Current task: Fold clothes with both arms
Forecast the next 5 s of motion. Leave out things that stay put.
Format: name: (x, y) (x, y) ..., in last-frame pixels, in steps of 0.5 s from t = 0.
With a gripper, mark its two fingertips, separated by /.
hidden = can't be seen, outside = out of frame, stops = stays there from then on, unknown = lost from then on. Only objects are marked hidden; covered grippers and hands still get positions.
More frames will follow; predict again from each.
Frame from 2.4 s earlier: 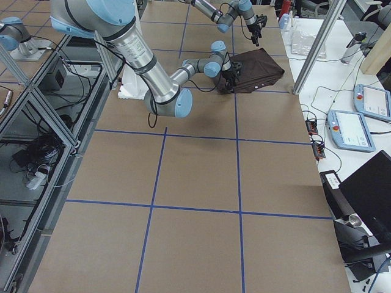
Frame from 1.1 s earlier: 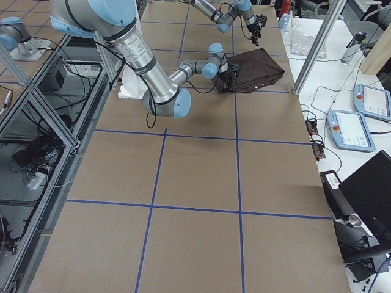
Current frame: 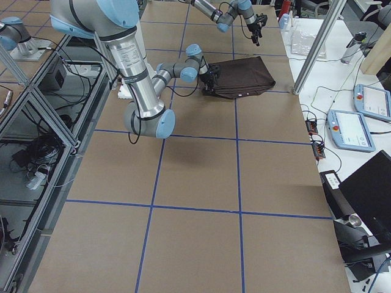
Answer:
dark brown shirt: (239, 78) (222, 86) (218, 87) (217, 88) stops
robot's left gripper: (260, 39)/(257, 47) (260, 39)/(258, 47) (259, 40)/(256, 48) (258, 41)/(255, 48) (258, 41)/(255, 48) (258, 41)/(255, 48) (257, 41)/(255, 48) (258, 41)/(255, 48) (257, 41)/(254, 48) (255, 41)/(252, 48) (233, 43)/(231, 47)
robot's right gripper: (213, 93)/(212, 93) (190, 96)/(190, 96) (186, 95)/(186, 98) (182, 89)/(182, 98) (182, 93)/(182, 97) (182, 95)/(182, 96) (182, 95)/(182, 96) (181, 102)/(181, 102) (179, 103)/(179, 104) (179, 87)/(179, 96) (186, 77)/(185, 89)

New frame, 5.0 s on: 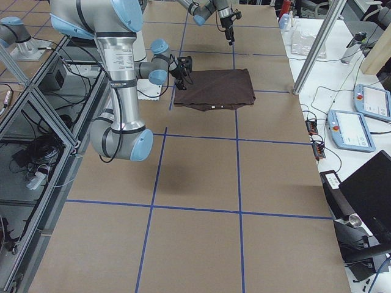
robot's left gripper: (234, 43)/(231, 47) (208, 48)/(207, 48) (186, 63)/(188, 63) (180, 69)/(182, 69) (177, 71)/(180, 72) stops
robot's right gripper: (185, 77)/(185, 89) (195, 74)/(193, 88) (197, 73)/(195, 87) (198, 74)/(196, 87) (198, 74)/(196, 88) (198, 74)/(196, 88) (198, 74)/(196, 88) (199, 77)/(196, 90) (197, 83)/(192, 93) (189, 91)/(183, 100) (186, 95)/(182, 102)

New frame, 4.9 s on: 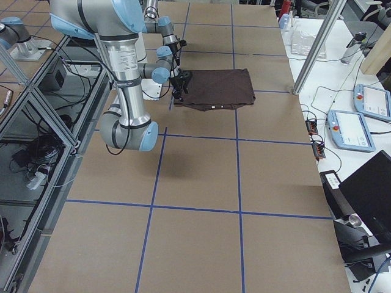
robot's left gripper: (178, 73)/(178, 73) (178, 73)/(178, 73) (178, 73)/(178, 73) (178, 73)/(178, 73) (178, 73)/(178, 73) (178, 73)/(178, 73) (178, 65)/(178, 65) (173, 49)/(173, 49) (181, 47)/(181, 47) (204, 52)/(204, 53) (222, 56)/(222, 56)
robot's right gripper: (187, 94)/(182, 101) (185, 97)/(181, 104) (184, 98)/(180, 105) (184, 99)/(180, 106) (184, 101)/(181, 104) (183, 101)/(183, 102) (184, 91)/(184, 92) (179, 79)/(179, 80) (190, 78)/(190, 78) (210, 80)/(210, 80) (222, 88)/(222, 89)

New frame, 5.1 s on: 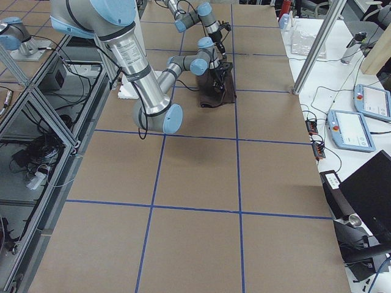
robot's left gripper: (224, 59)/(224, 59) (227, 64)/(227, 64) (228, 61)/(228, 63) (229, 55)/(229, 60) (229, 54)/(229, 59) (229, 54)/(229, 59) (228, 52)/(228, 57) (227, 55)/(227, 60) (223, 65)/(224, 71) (224, 71)/(225, 77) (231, 69)/(232, 76)
robot's right gripper: (223, 90)/(223, 90) (224, 94)/(223, 94) (225, 89)/(223, 94) (219, 79)/(216, 88) (215, 84)/(214, 93) (222, 89)/(222, 97) (242, 95)/(242, 102) (252, 92)/(252, 101) stops

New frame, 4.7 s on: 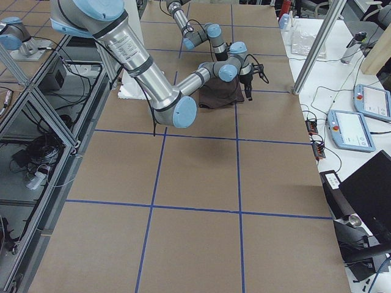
robot's left gripper: (226, 71)/(227, 78) (236, 66)/(237, 74) (243, 62)/(244, 69) (239, 62)/(239, 69) (234, 64)/(234, 71) (237, 59)/(236, 67) (245, 47)/(243, 54) (244, 21)/(240, 28) outside/(230, 2) outside/(218, 0) outside
robot's right gripper: (250, 90)/(250, 100) (250, 91)/(251, 101) (250, 91)/(250, 101) (250, 91)/(250, 101) (249, 91)/(250, 101) (249, 92)/(250, 102) (251, 100)/(253, 111) (256, 133)/(262, 147) (242, 171)/(248, 191) (203, 188)/(203, 210) (197, 187)/(196, 208)

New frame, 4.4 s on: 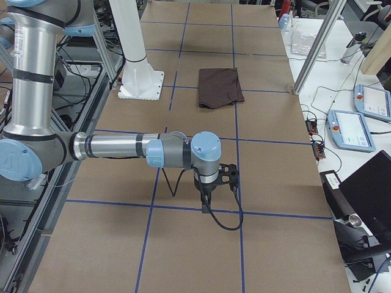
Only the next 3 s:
robot's left gripper: outside/(219, 0) outside outside outside outside stops
robot's right gripper: (206, 188)/(206, 210) (197, 188)/(196, 209) (196, 182)/(195, 203) stops

